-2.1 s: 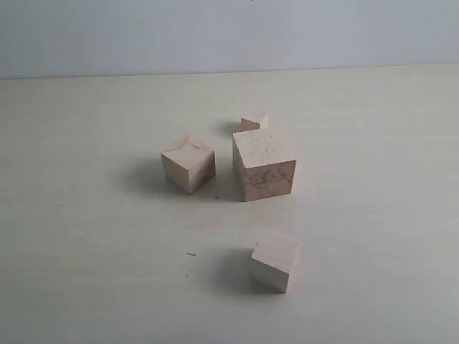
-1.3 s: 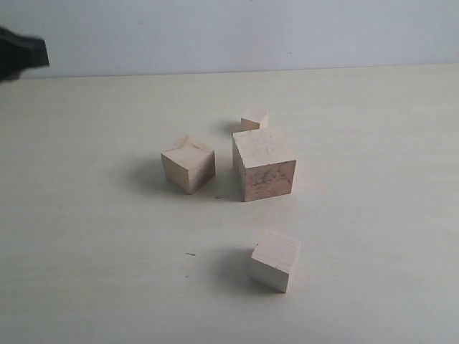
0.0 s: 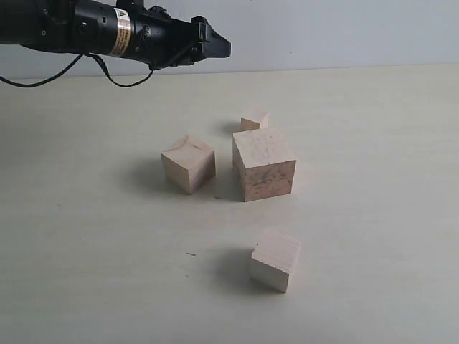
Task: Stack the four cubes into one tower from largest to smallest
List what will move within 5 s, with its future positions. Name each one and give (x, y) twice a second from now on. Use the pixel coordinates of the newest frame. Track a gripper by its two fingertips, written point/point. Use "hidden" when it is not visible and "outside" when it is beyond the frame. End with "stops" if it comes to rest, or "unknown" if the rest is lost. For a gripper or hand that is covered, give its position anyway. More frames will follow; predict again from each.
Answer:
second-largest wooden cube: (189, 163) (189, 163) (189, 163) (189, 163) (189, 163) (189, 163) (190, 164) (221, 125) (269, 73) (274, 108) (268, 109)
robot's left gripper: (196, 56)/(231, 48) (225, 57)/(244, 61) (153, 26)/(154, 26) outside (37, 97)/(37, 97) (173, 130)/(193, 168) (171, 144)/(205, 177) (173, 142)/(197, 166) (278, 54)/(291, 93) (259, 94)/(263, 135) (268, 95)/(282, 129)

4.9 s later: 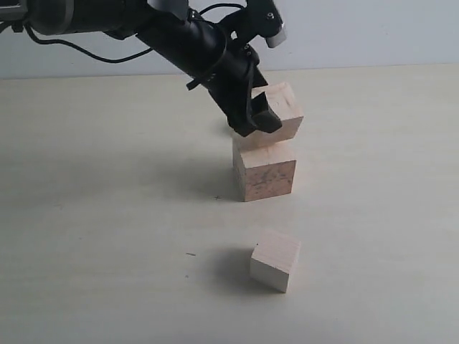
second-largest wooden cube: (272, 114) (257, 95) (267, 129) stops
robot's left gripper: (267, 93)/(278, 130) (247, 77)/(260, 103) (260, 109)/(266, 141) (259, 108)/(264, 140) (259, 109)/(264, 141) (263, 103)/(271, 135) (261, 99)/(275, 134) (260, 97)/(274, 134) (258, 106)/(267, 135) stops

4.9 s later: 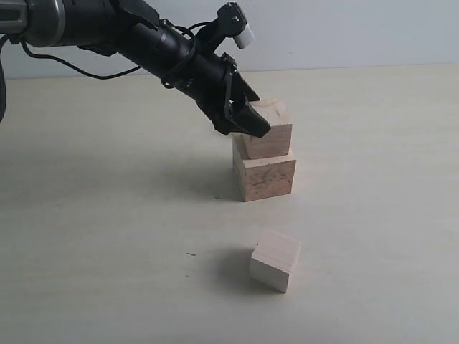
robot's left gripper: (257, 104)/(267, 133) (254, 98)/(269, 135) (254, 77)/(272, 122) (234, 21)/(237, 29) outside outside outside outside stops
robot's right gripper: outside outside outside outside outside outside outside (286, 13)/(287, 13) (239, 89)/(243, 87) (281, 114)/(286, 112) (260, 83)/(262, 83)

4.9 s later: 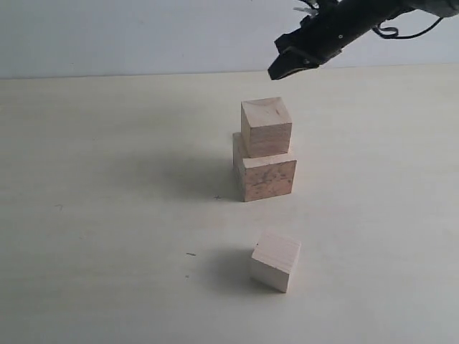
robot's right gripper: (276, 77)/(280, 77) (265, 125)/(267, 125) (324, 81)/(327, 82) (324, 151)/(326, 152) (311, 166)/(311, 167) (294, 170)/(295, 170) (287, 172)/(287, 173) (343, 133)/(344, 133) (366, 50)/(367, 50) (370, 231)/(370, 230) (376, 218)/(376, 218)

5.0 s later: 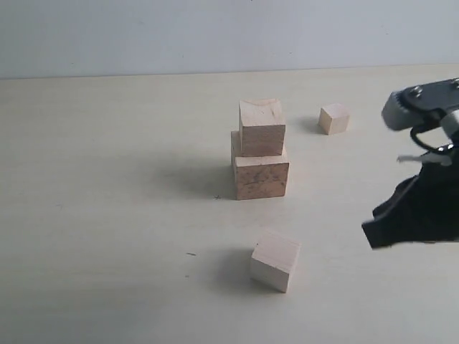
third-largest wooden cube: (275, 260) (275, 260) (275, 260) (275, 261) (278, 267) (275, 258) (227, 74) (239, 70) (270, 86) (269, 94) (264, 100)
robot's right gripper: (376, 218)/(376, 218) (310, 270)/(310, 269) (267, 257)/(283, 210) (263, 264)/(279, 222) (265, 272)/(284, 235) (269, 269)/(291, 239) (209, 78)/(254, 67) (219, 66)/(261, 61) (249, 80)/(290, 79) (249, 89)/(289, 87) (244, 96)/(284, 95)

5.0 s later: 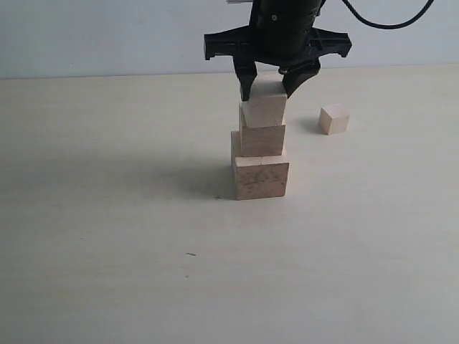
robot's right gripper: (244, 96)/(284, 95) (245, 96)/(284, 95) (244, 84)/(284, 84) (250, 86)/(290, 87) (245, 90)/(285, 92) (247, 90)/(286, 92) (245, 87)/(284, 89) (246, 90)/(286, 91) (246, 90)/(286, 92) (245, 90)/(287, 91) (241, 84)/(282, 85)

